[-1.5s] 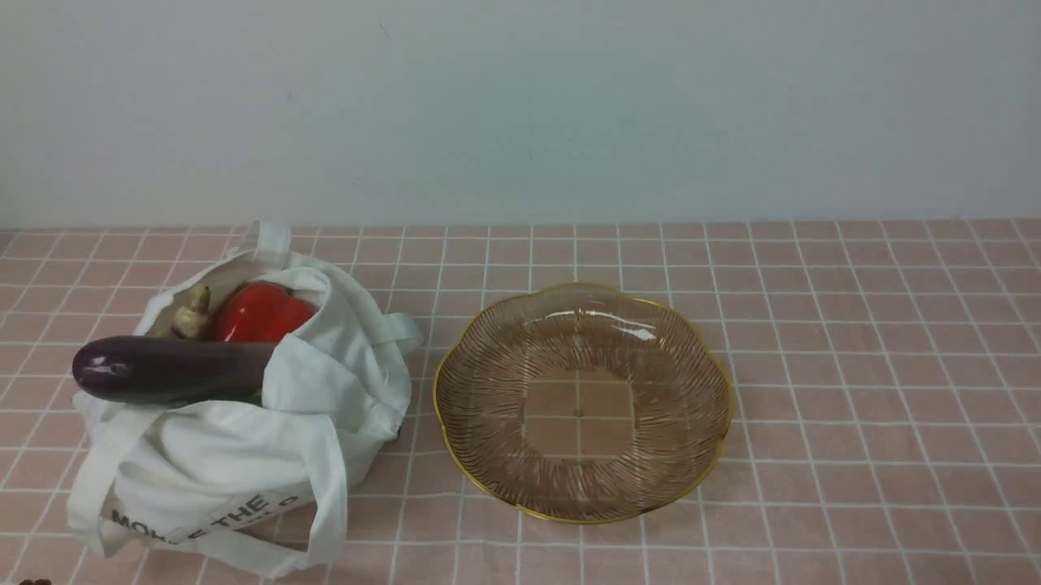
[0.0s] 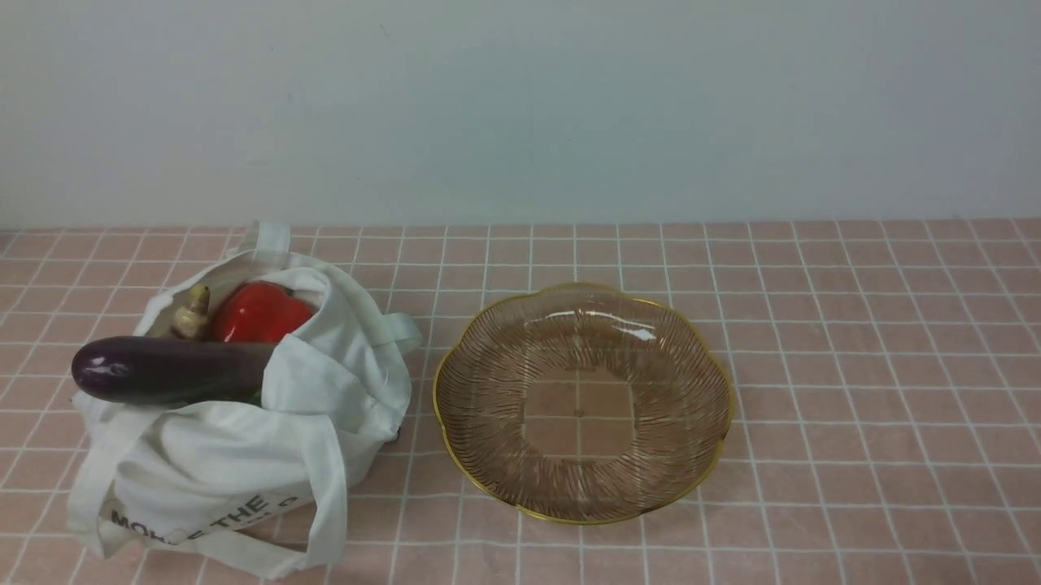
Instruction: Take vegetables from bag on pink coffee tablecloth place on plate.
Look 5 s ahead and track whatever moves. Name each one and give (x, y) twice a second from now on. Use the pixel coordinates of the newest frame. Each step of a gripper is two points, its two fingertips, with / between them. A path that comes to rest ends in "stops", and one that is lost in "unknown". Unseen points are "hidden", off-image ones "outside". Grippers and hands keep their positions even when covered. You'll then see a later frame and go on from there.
dark purple eggplant with green stem: (182, 370) (182, 370) (182, 370) (183, 370) (185, 368) (189, 356) (310, 305) (506, 234) (577, 405) (579, 429) (593, 434)
robot's left gripper: outside (56, 412)/(56, 412) (28, 332)/(29, 332) (80, 320)/(99, 324) (86, 331)/(164, 365) (109, 366)/(164, 390) (57, 236)/(127, 259) (391, 244)/(447, 272) (510, 401)/(555, 429) (495, 338)/(539, 362) (257, 87)/(257, 87)

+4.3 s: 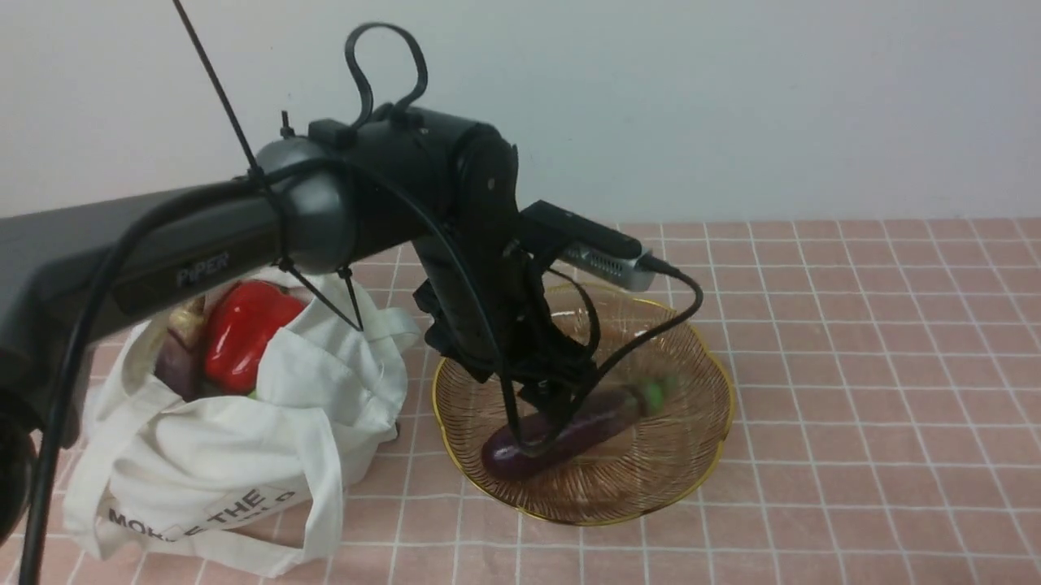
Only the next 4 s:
dark purple eggplant with green stem: (571, 431) (592, 427) (596, 444) stops
robot's left gripper: (501, 387)/(561, 422) (410, 182)/(411, 182) outside outside outside (35, 544)/(35, 544) outside stops

